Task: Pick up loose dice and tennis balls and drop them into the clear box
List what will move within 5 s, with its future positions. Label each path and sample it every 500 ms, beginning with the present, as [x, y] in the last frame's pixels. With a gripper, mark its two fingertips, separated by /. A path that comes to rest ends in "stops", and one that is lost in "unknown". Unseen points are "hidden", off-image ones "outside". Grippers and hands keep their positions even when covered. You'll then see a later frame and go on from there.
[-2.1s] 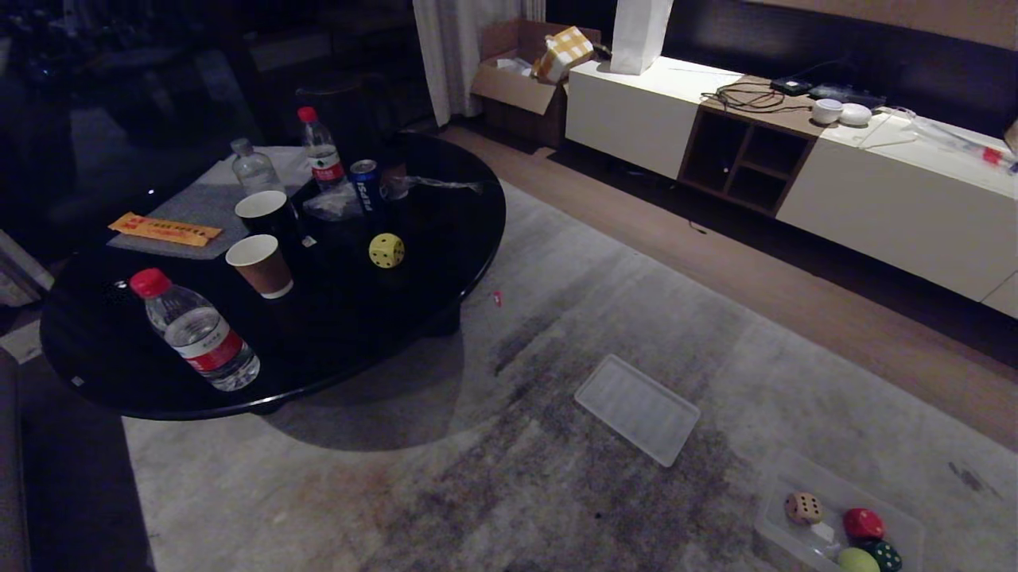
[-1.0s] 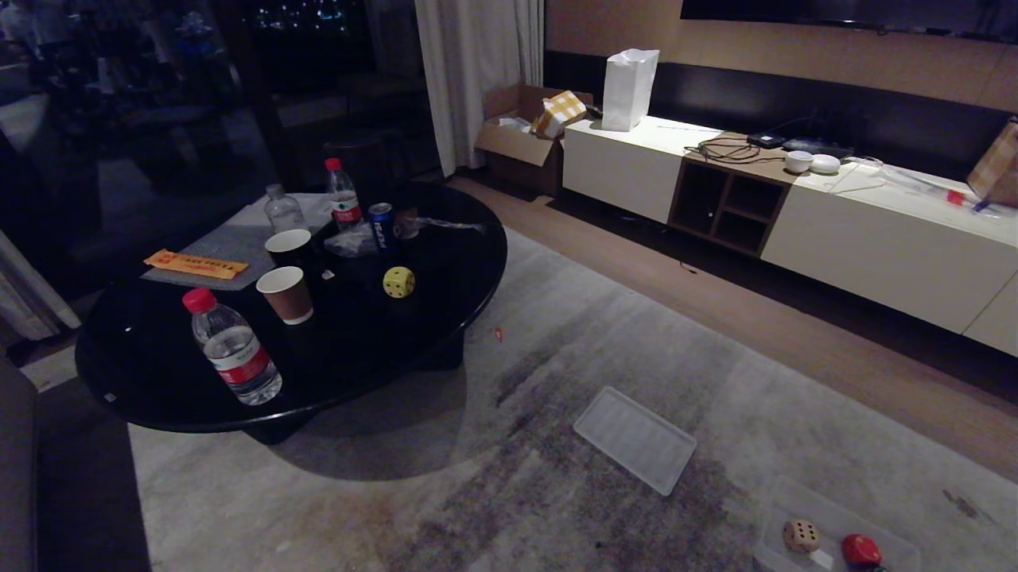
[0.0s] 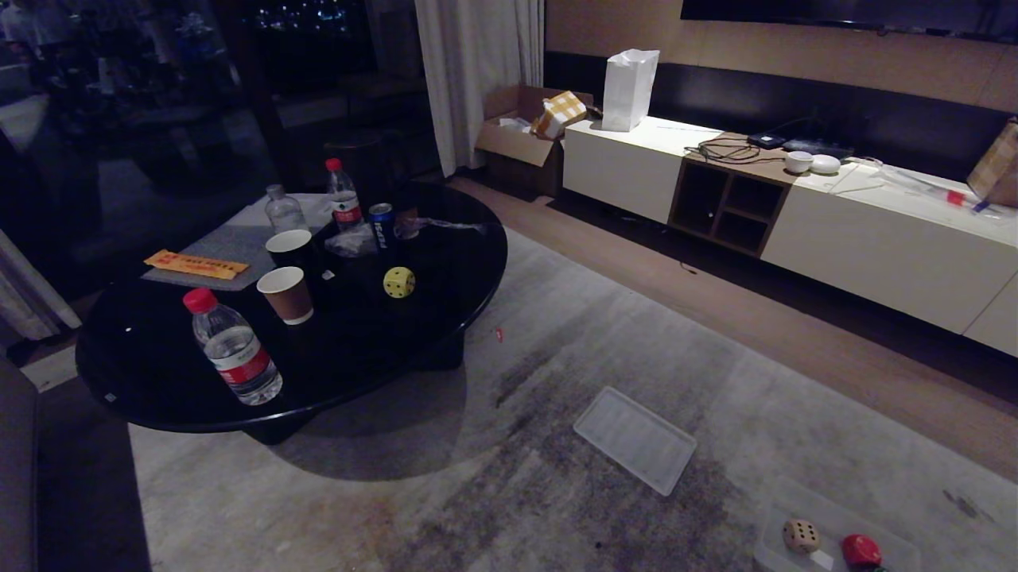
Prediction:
red die: [861, 550] [841, 550] [803, 552] [797, 550] [779, 516] [779, 515] [759, 503] [703, 470] [694, 452] [697, 429] [702, 408]

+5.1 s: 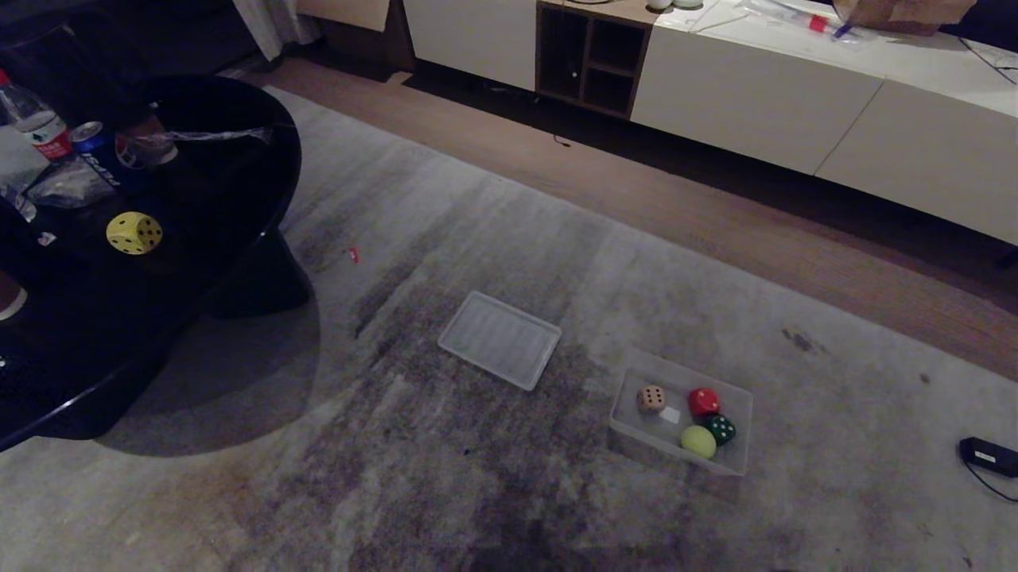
red die: [703, 402] [710, 381] [721, 361] [731, 340] [746, 321] [765, 302] [788, 283] [816, 264] [823, 259] [828, 259] [832, 260]

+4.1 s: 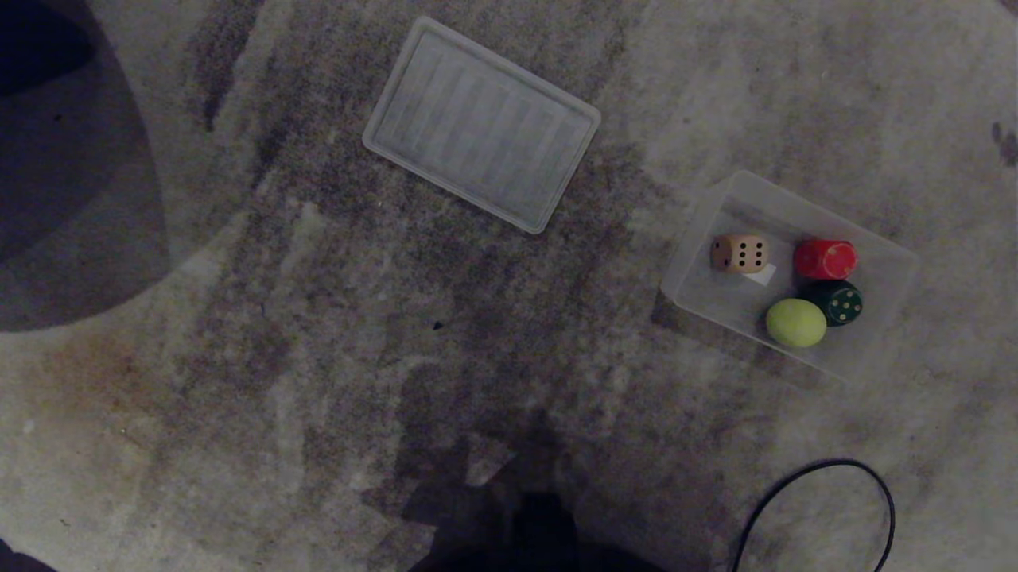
yellow-green tennis ball: hidden hidden hidden [807, 272] [794, 274] [782, 276] [781, 276] [781, 276] [781, 276] [773, 282] [754, 296]
red die: [824, 259] [829, 260] [834, 260] [838, 261] [838, 261] [838, 261] [838, 261] [838, 261] [838, 261] [828, 266] [805, 281]
right gripper: outside outside outside [782, 252]/[805, 286] [850, 311]/[885, 349] [918, 371]/[965, 412] outside outside outside outside outside

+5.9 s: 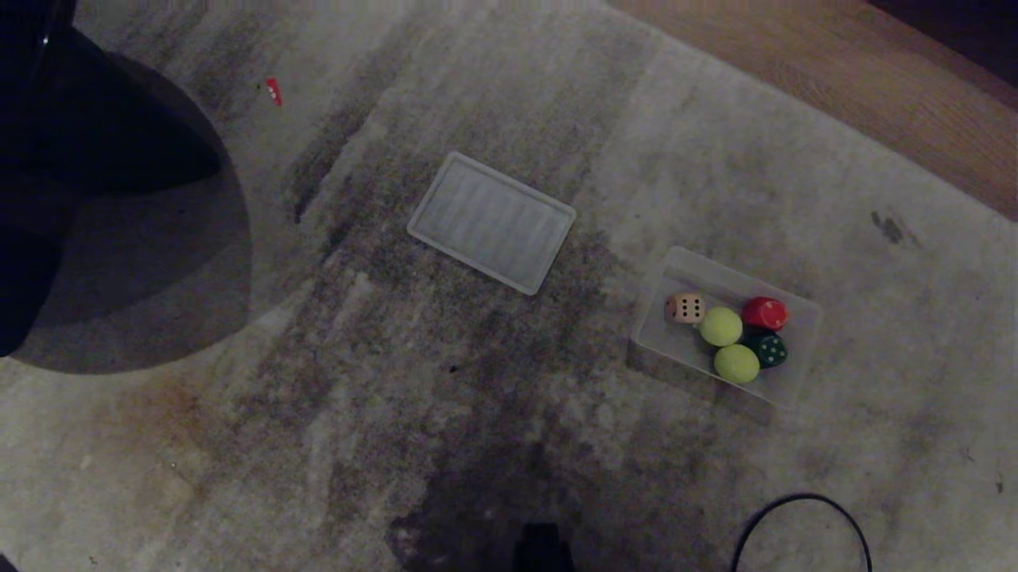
yellow-green tennis ball: [721, 327] [707, 345] [695, 364] [687, 383] [679, 403] [675, 424] [672, 446] [669, 469] [668, 485] [694, 504] [762, 537]
red die: [763, 313] [746, 333] [733, 352] [723, 373] [715, 393] [708, 415] [704, 437] [701, 460] [699, 476] [726, 497] [770, 520]

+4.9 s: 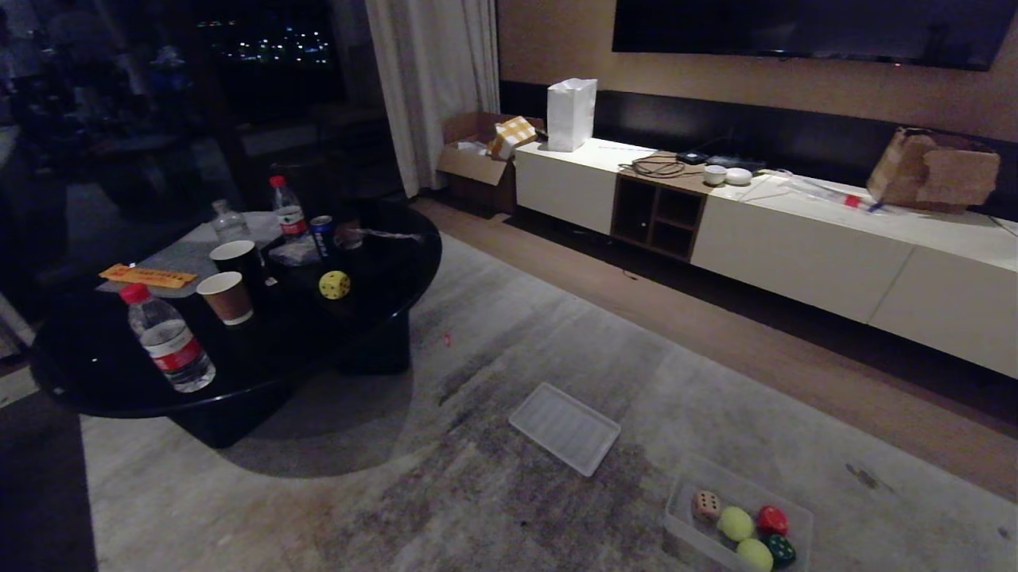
yellow-green tennis ball: [735, 523] [829, 570] hidden hidden hidden hidden hidden hidden hidden hidden hidden

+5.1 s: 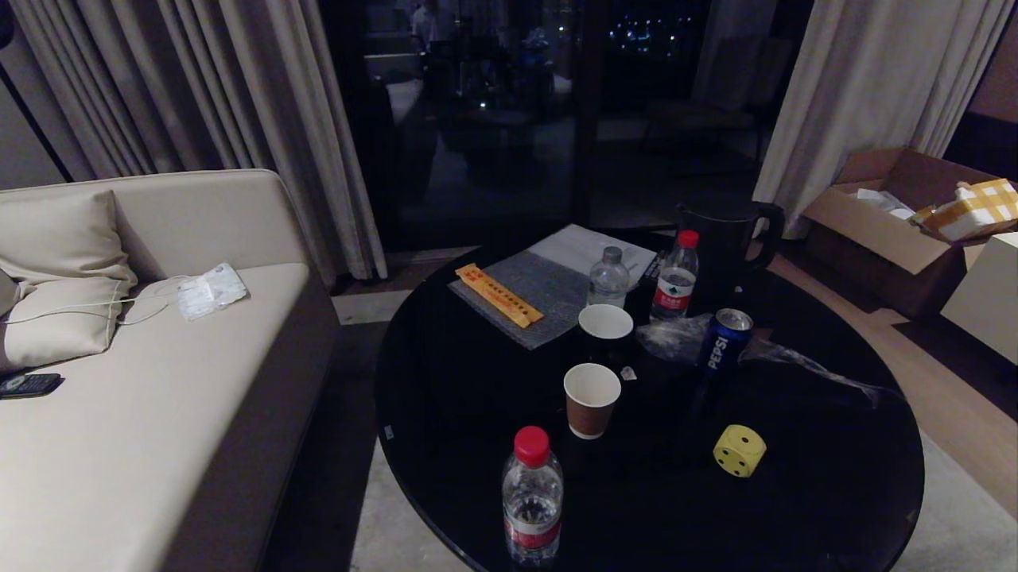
right gripper: outside outside outside outside outside outside outside [876, 472]/[924, 470] [801, 441]/[838, 423] [786, 440]/[837, 405] [773, 450]/[825, 408]

